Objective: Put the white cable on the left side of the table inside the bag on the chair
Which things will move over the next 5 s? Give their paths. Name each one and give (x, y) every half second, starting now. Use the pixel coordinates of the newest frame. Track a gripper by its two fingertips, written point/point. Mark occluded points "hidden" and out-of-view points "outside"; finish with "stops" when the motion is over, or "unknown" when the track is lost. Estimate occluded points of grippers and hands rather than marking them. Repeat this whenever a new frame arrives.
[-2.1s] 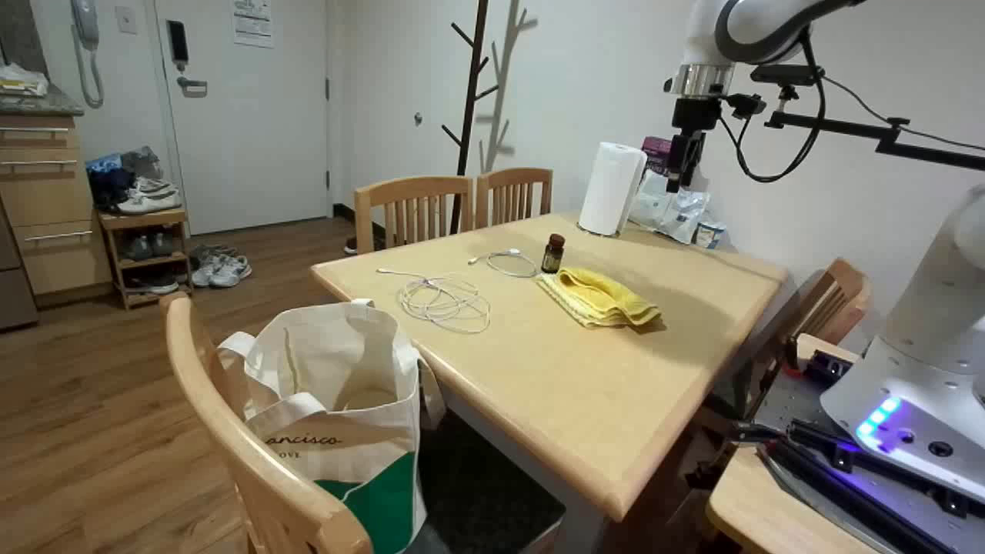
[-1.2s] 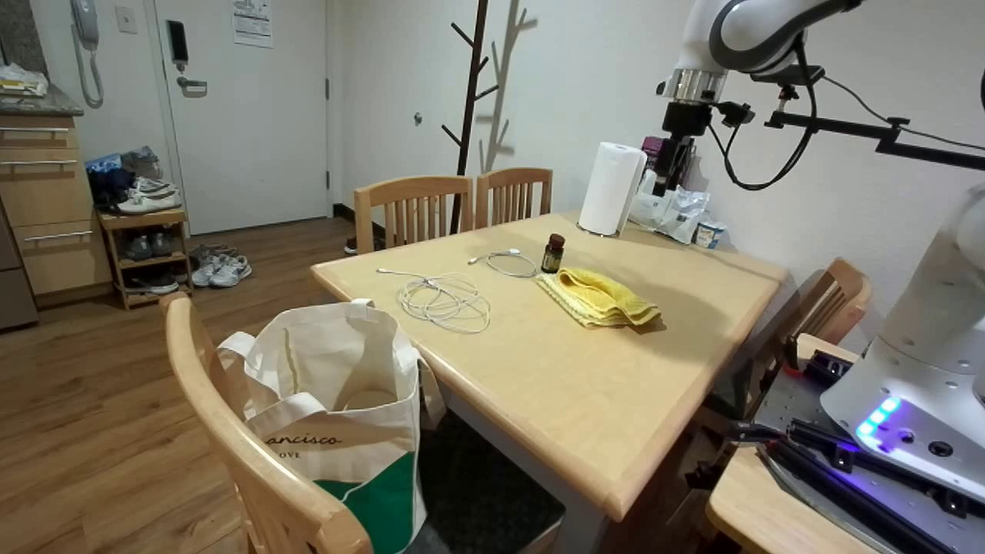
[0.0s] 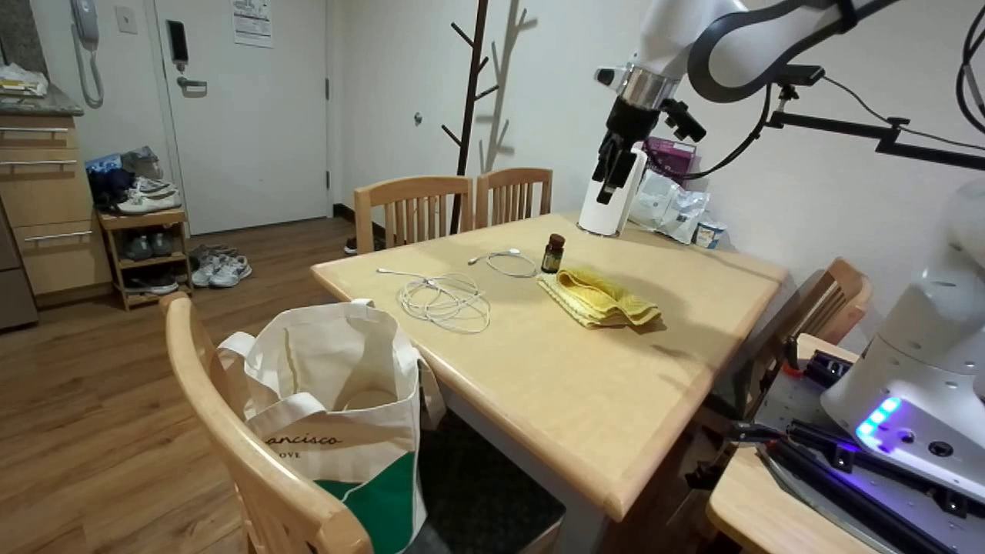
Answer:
gripper: (597, 181)/(602, 202) (542, 204)/(557, 231) (536, 210)/(554, 237) (488, 249)/(519, 274) (466, 269)/(500, 290) (467, 288)/(499, 308) (450, 296)/(481, 317) (448, 299)/(469, 315) (451, 300)/(476, 318) (457, 306)/(467, 313) (457, 302)/(458, 303)

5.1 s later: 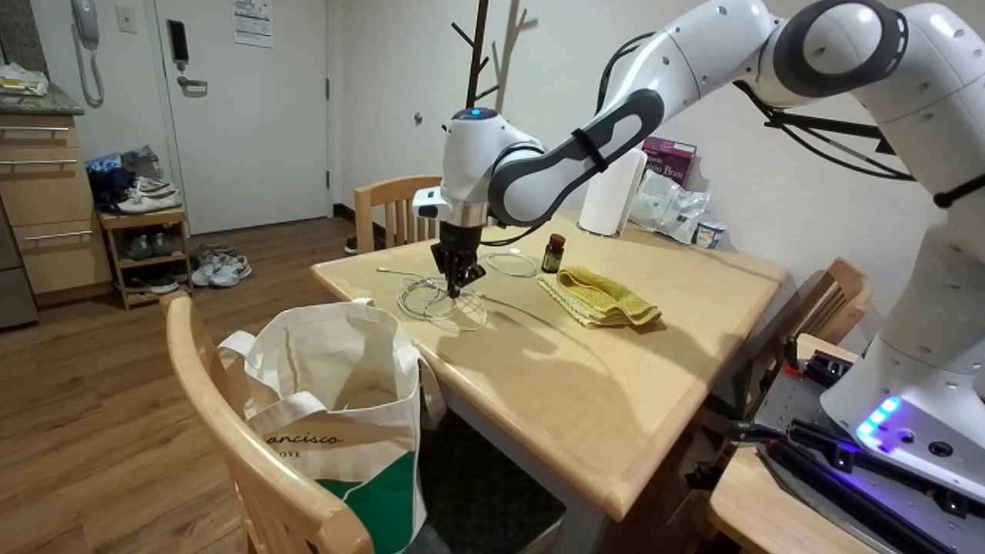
long white coiled cable: (439, 299) (413, 271) (383, 233) (350, 216) (332, 256) (345, 310) (379, 342) (408, 354) (408, 347) (395, 339) (383, 348)
gripper: (453, 294)/(454, 295) (429, 236)/(430, 237) (409, 182)/(410, 184) (378, 157)/(379, 159) (361, 195)/(363, 196) (378, 262)/(380, 264) (400, 311)/(402, 312) (450, 325)/(452, 325) (444, 309)/(446, 308) (417, 293)/(419, 292) (402, 303)/(404, 302)

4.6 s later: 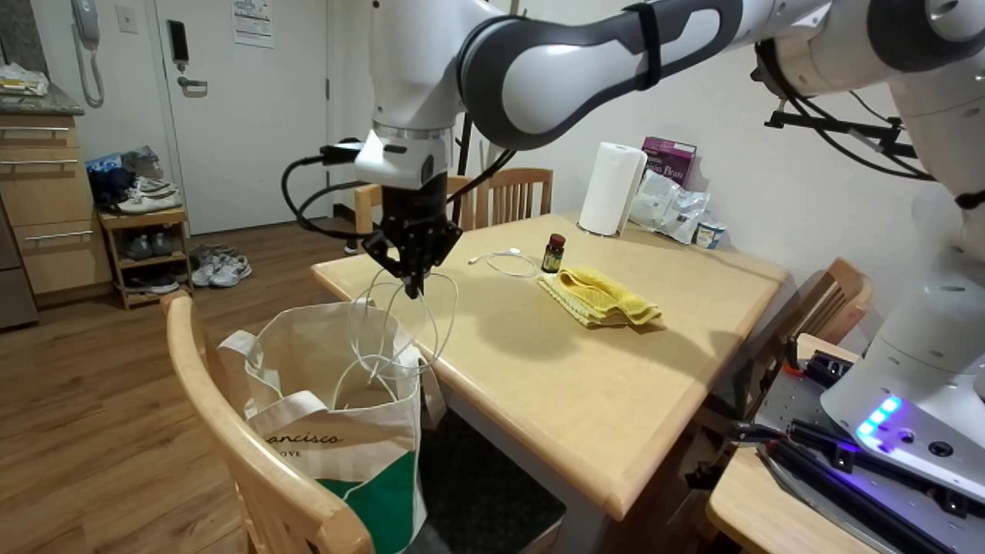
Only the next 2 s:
long white coiled cable: (392, 339) (381, 350) (372, 360) (363, 404) (362, 409)
gripper: (414, 293)/(416, 293) (401, 304)/(403, 303) (387, 308)/(389, 307) (399, 314)/(417, 305) (386, 265)/(432, 254)

